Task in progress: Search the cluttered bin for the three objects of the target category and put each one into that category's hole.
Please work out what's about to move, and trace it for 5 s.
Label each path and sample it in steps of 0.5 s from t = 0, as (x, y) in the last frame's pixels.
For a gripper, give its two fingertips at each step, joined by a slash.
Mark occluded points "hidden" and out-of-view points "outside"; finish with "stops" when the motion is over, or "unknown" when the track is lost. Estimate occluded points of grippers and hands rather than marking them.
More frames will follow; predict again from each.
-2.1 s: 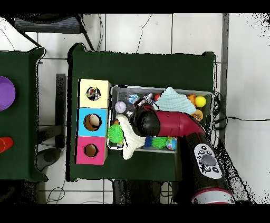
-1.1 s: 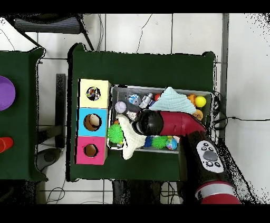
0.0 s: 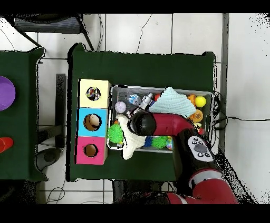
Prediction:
gripper: (138, 112)/(143, 118) (132, 115)/(137, 120) (132, 114)/(136, 118) (133, 115)/(135, 116) (130, 109)/(132, 111) (123, 105)/(125, 106) (105, 94)/(107, 96) (90, 90)/(92, 92) (89, 88)/(96, 94) stops

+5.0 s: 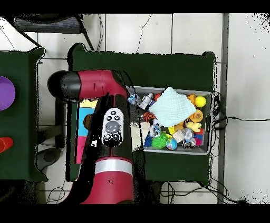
gripper: (91, 88)/(97, 93) (97, 86)/(103, 92) (98, 86)/(104, 92) (97, 86)/(103, 92) (92, 81)/(98, 88) (91, 79)/(96, 84) (99, 84)/(99, 84) (102, 92)/(102, 92) (102, 98)/(102, 98) (102, 98)/(102, 98) (100, 93)/(100, 93)

